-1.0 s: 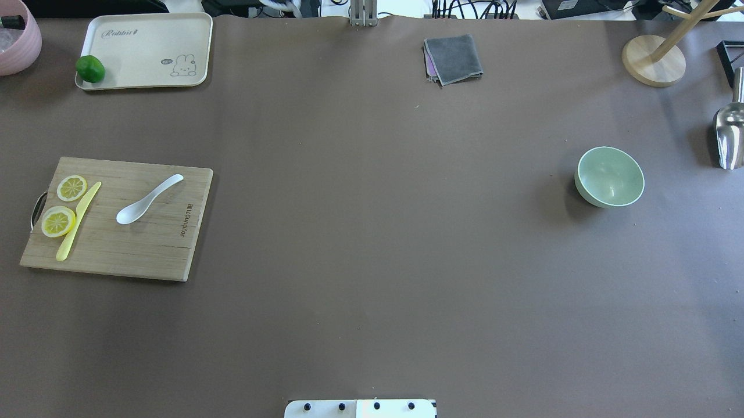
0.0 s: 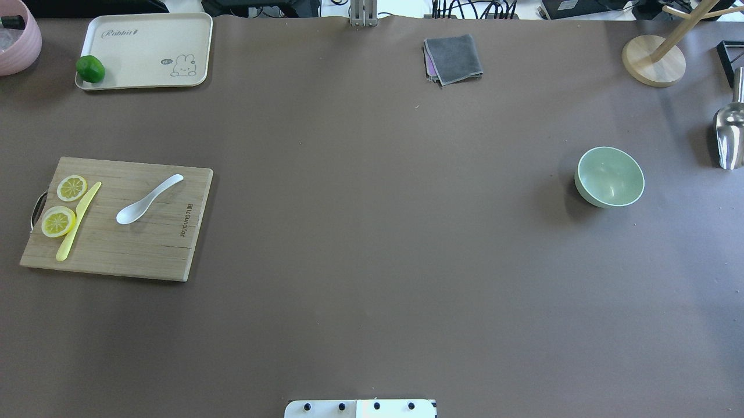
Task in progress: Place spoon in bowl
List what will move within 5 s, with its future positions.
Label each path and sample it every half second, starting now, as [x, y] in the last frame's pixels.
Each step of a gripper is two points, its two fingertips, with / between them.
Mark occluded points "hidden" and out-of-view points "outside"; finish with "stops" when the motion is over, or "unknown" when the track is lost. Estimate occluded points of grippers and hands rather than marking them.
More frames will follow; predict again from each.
white ceramic spoon: [149, 201] [149, 201] [149, 201] [149, 201] [149, 201] [149, 201] [149, 201] [149, 201] [149, 201] [172, 201] [202, 200]
light green bowl: [609, 178] [609, 178] [609, 178] [609, 178] [609, 178] [609, 178] [609, 178] [575, 182] [494, 193] [430, 214] [371, 239]
robot's left gripper: outside outside outside outside [24, 163]/[60, 183] [70, 166]/[104, 187] [103, 171]/[137, 190] [131, 175]/[164, 194] [144, 179]/[170, 194] [157, 191]/[170, 198] [179, 189]/[181, 190]
robot's right gripper: outside outside outside outside [698, 189]/[737, 186] [649, 177]/[682, 176] [634, 179]/[661, 178] [609, 182]/[610, 182] [510, 200]/[512, 200] [423, 230]/[425, 231] [364, 263]/[366, 264]

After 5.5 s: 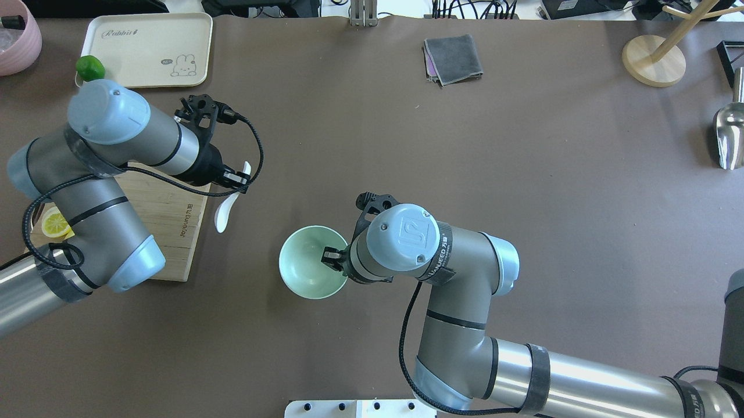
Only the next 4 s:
white ceramic spoon: [231, 200] [265, 208] [312, 229] [325, 240] stops
light green bowl: [314, 262] [322, 252] stops
robot's left gripper: [239, 187]/[241, 188] [287, 197]/[290, 198] [320, 213]/[327, 214] [293, 204]/[329, 208] [186, 157]/[224, 165] [23, 139]/[60, 154] outside outside outside
robot's right gripper: [346, 272]/[348, 273] [352, 247]/[370, 252] [368, 227]/[412, 240] [421, 206]/[467, 219] [484, 188]/[530, 197] [569, 183]/[616, 184] [644, 177]/[692, 174] [700, 174]/outside [737, 171]/outside

